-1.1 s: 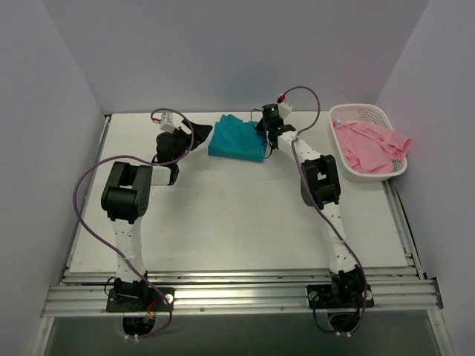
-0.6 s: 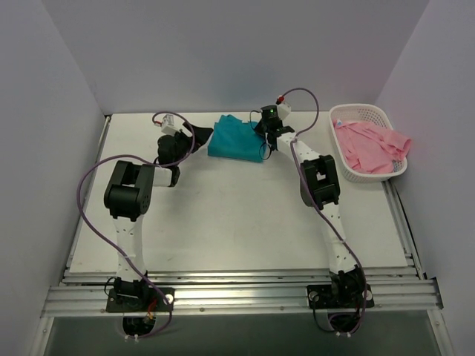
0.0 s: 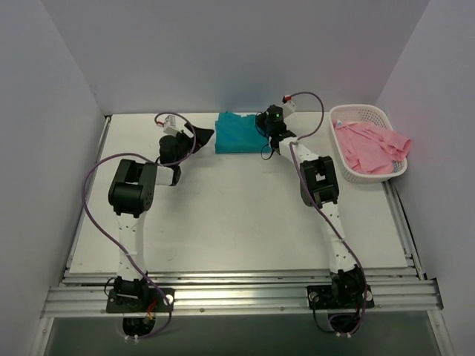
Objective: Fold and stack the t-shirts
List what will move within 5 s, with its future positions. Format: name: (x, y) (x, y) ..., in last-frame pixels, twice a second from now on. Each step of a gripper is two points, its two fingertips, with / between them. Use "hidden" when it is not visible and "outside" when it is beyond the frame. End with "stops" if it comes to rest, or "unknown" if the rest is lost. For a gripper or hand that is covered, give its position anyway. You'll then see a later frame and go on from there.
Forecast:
folded teal t-shirt: (241, 133) (245, 128) (248, 127) (251, 125) (251, 125) (251, 125) (251, 125) (251, 125) (249, 125) (247, 125) (226, 126)
left gripper: (215, 131)/(206, 142) (214, 132)/(205, 144) (213, 134)/(204, 145) (212, 133)/(203, 145) (214, 132)/(206, 144) (231, 129)/(223, 141) (253, 138)/(247, 146) (252, 136)/(248, 143) (245, 136)/(242, 142) (236, 136)/(233, 142) (210, 136)/(208, 142)
right gripper: (259, 116)/(257, 121) (262, 109)/(259, 116) (264, 105)/(260, 113) (266, 104)/(261, 113) (268, 96)/(262, 110) (291, 85)/(282, 106) (327, 101)/(313, 125) (333, 107)/(319, 130) (334, 109)/(319, 131) (332, 108)/(318, 131) (328, 108)/(314, 131)

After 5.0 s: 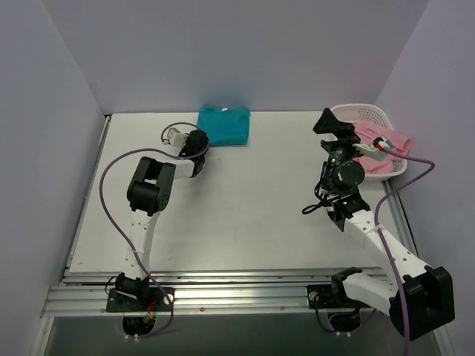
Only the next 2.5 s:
folded teal t-shirt: (223, 126) (183, 127) (158, 130) (142, 132) (137, 132) (137, 132)
left gripper: (207, 136)/(206, 142) (165, 139)/(167, 145) (136, 142)/(140, 147) (120, 142)/(124, 147) (113, 127)/(121, 133) (87, 85)/(114, 101)
right gripper: (327, 108)/(313, 131) (322, 108)/(309, 130) (314, 107)/(302, 129) (307, 107)/(297, 129) (304, 108)/(293, 130) (298, 96)/(288, 118)

